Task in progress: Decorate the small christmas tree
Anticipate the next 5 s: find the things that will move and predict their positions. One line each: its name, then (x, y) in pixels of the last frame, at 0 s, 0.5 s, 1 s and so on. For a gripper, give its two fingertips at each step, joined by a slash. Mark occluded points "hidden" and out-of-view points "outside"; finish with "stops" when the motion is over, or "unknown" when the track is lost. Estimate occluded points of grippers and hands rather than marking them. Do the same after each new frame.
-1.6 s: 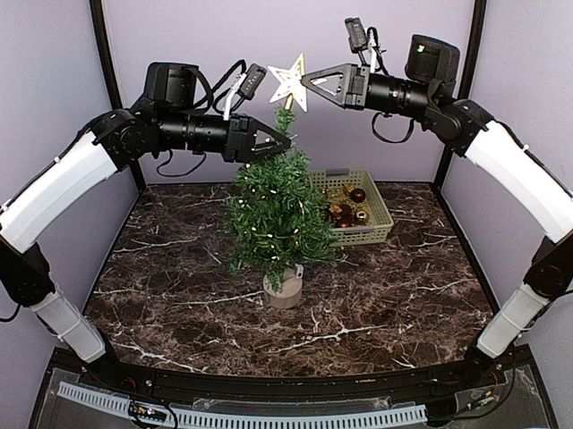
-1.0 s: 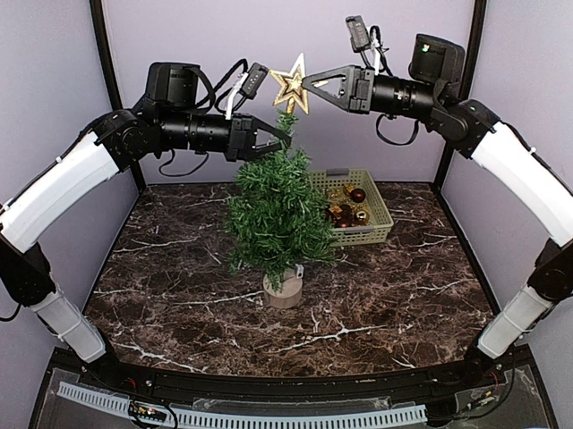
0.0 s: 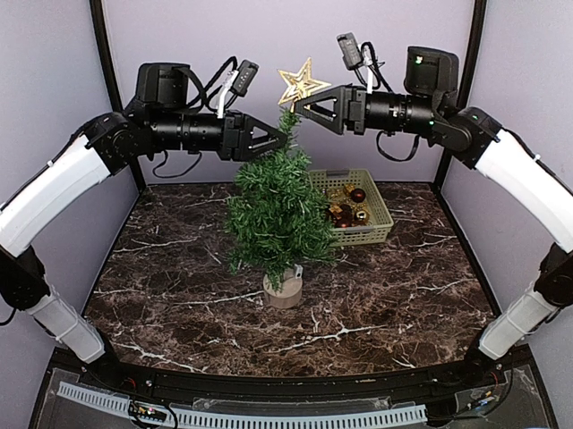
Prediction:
dark red ball ornament: (357, 195) (357, 195) (357, 195) (357, 195) (357, 195) hidden hidden (359, 189) (365, 176) (354, 204) (327, 199)
robot's left gripper: (276, 134)/(286, 140) (225, 125)/(243, 128) (189, 201)/(210, 198) (186, 231)/(205, 226) (187, 234)/(206, 229) (183, 237)/(201, 232) (180, 237)/(197, 231) (178, 238)/(194, 234) (196, 252)/(206, 255) (211, 260)/(217, 267) (220, 221)/(225, 224)
robot's right gripper: (295, 106)/(307, 104) (353, 99)/(373, 102) (363, 169)/(386, 174) (353, 193)/(371, 194) (349, 195)/(366, 193) (349, 199)/(366, 195) (351, 198)/(365, 195) (358, 167)/(372, 165) (366, 170)/(379, 169) (349, 218)/(356, 217) (314, 213)/(320, 210)

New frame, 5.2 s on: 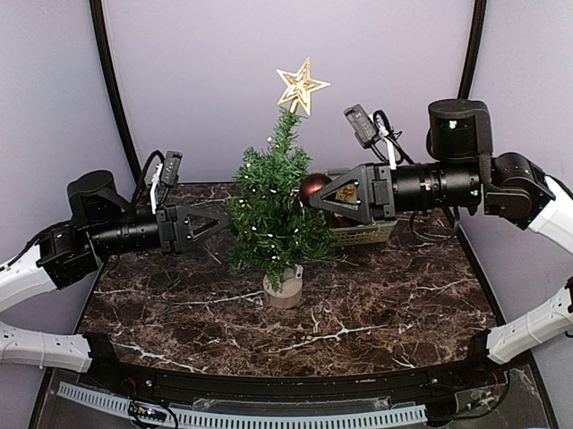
dark red ball ornament: (316, 190) (316, 170) (310, 177) (306, 173) (306, 173) (308, 173) (310, 173) (308, 179) (307, 178) (303, 184) (295, 201)
robot's left gripper: (222, 218)/(228, 221) (224, 220)/(230, 224) (227, 222)/(234, 227) (256, 226)/(265, 240) (286, 209)/(301, 218) (296, 202)/(303, 204) (298, 205)/(299, 205) (295, 209)/(296, 209) (285, 197)/(286, 197) stops
robot's right gripper: (311, 200)/(321, 198) (308, 180)/(320, 179) (303, 186)/(316, 184) (298, 183)/(312, 181) (298, 182)/(313, 181) (300, 181)/(314, 180) (301, 181)/(315, 180) (299, 189)/(315, 187) (296, 187)/(312, 185) (297, 184)/(314, 184) (296, 198)/(315, 197)

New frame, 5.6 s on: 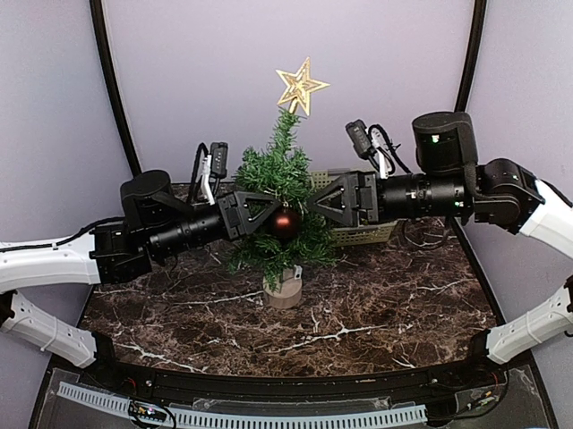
dark red ball ornament: hidden (326, 208) (326, 208) (326, 208) (326, 208) (328, 208) (349, 182) (374, 150) (349, 216) (309, 305) (248, 364)
robot's left gripper: (272, 199)/(278, 198) (227, 201)/(241, 198) (195, 203)/(210, 195) (194, 214)/(210, 206) (202, 214)/(217, 207) (202, 213)/(217, 207) (195, 204)/(208, 200) (204, 212)/(213, 214) (237, 230)/(241, 241) (230, 259)/(240, 266) (236, 323)/(248, 326)
robot's right gripper: (308, 203)/(332, 203) (345, 168)/(375, 174) (364, 191)/(390, 195) (331, 195)/(349, 194) (321, 206)/(335, 204) (321, 210)/(332, 207) (338, 177)/(350, 175) (364, 150)/(375, 149) (355, 190)/(358, 187) (358, 280)/(376, 277) (337, 317)/(351, 314)

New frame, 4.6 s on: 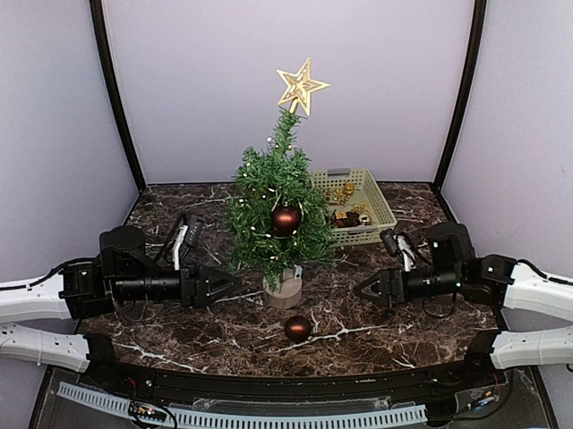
dark red ball ornament: (298, 329) (230, 377) (195, 377) (161, 376) (170, 392) (170, 393) (176, 387) (182, 381) (193, 360) (212, 267) (216, 220)
robot's left gripper: (230, 278)/(241, 284) (239, 338)/(252, 341) (214, 343)/(232, 346) (154, 351)/(176, 345) (145, 369)/(172, 366) (162, 382)/(191, 383) (160, 390)/(189, 393) (164, 396)/(185, 400) (188, 364)/(208, 365) (209, 265)/(227, 259) (213, 222)/(225, 215)
robot's right gripper: (355, 291)/(372, 288) (327, 327)/(340, 323) (317, 338)/(329, 333) (315, 343)/(329, 336) (314, 342)/(328, 334) (316, 339)/(329, 331) (315, 339)/(328, 331) (317, 341)/(329, 333) (320, 320)/(332, 310) (341, 277)/(354, 268) (334, 252)/(341, 238)

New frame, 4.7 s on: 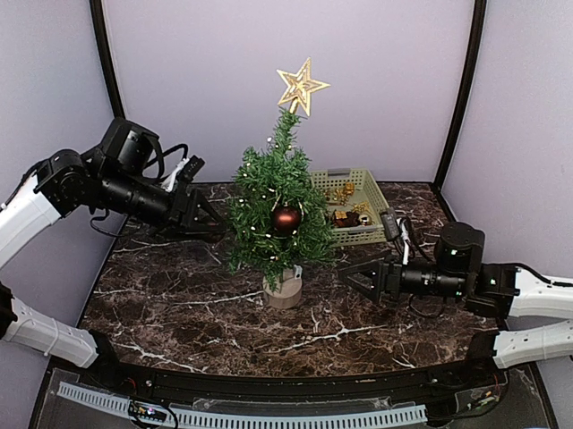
dark red ball ornament: (212, 231) (219, 211) (224, 181) (228, 167) (228, 163) (227, 166) (227, 172) (221, 191) (218, 202) stops
robot's left gripper: (210, 235)/(225, 228) (223, 216)/(228, 209) (232, 184)/(222, 178) (242, 173)/(228, 168) (234, 164)/(225, 161) (238, 173)/(234, 171) (233, 175)/(230, 173) (230, 195)/(220, 194) (229, 208)/(214, 206) (227, 208)/(211, 205) (226, 207)/(209, 204)
robot's right gripper: (340, 274)/(352, 264) (315, 222)/(321, 206) (260, 228)/(265, 210) (247, 218)/(248, 209) (265, 196)/(265, 195) (255, 194)/(256, 194) (257, 204)/(257, 203) (267, 218)/(278, 205) (244, 229)/(253, 215) (240, 225)/(245, 214) (236, 230)/(241, 220)

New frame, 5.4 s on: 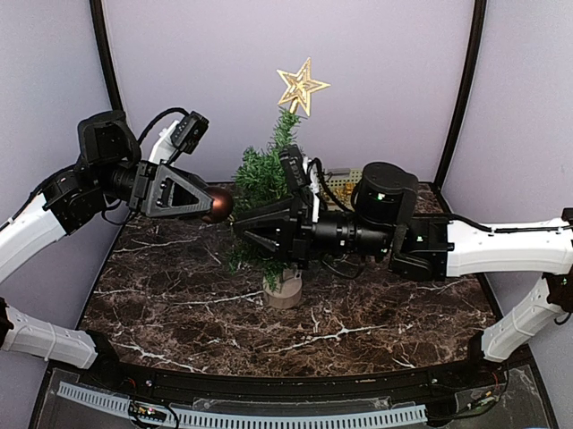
dark red ball ornament: (216, 205) (215, 202) (215, 200) (214, 198) (214, 194) (216, 186) (219, 176) (227, 164) (228, 161) stops
robot's left gripper: (226, 207)/(209, 204) (227, 208)/(211, 204) (227, 204)/(210, 201) (226, 201)/(208, 198) (224, 192)/(211, 192) (225, 187)/(214, 188) (226, 173)/(220, 175) (233, 160)/(231, 162) (235, 158)/(234, 159) stops
robot's right gripper: (234, 231)/(239, 221) (229, 234)/(234, 223) (225, 227)/(230, 217) (220, 221)/(221, 219) (238, 215)/(239, 215) (246, 221)/(247, 221) (252, 208)/(253, 208) (257, 193)/(257, 193) (257, 191)/(257, 191) stops

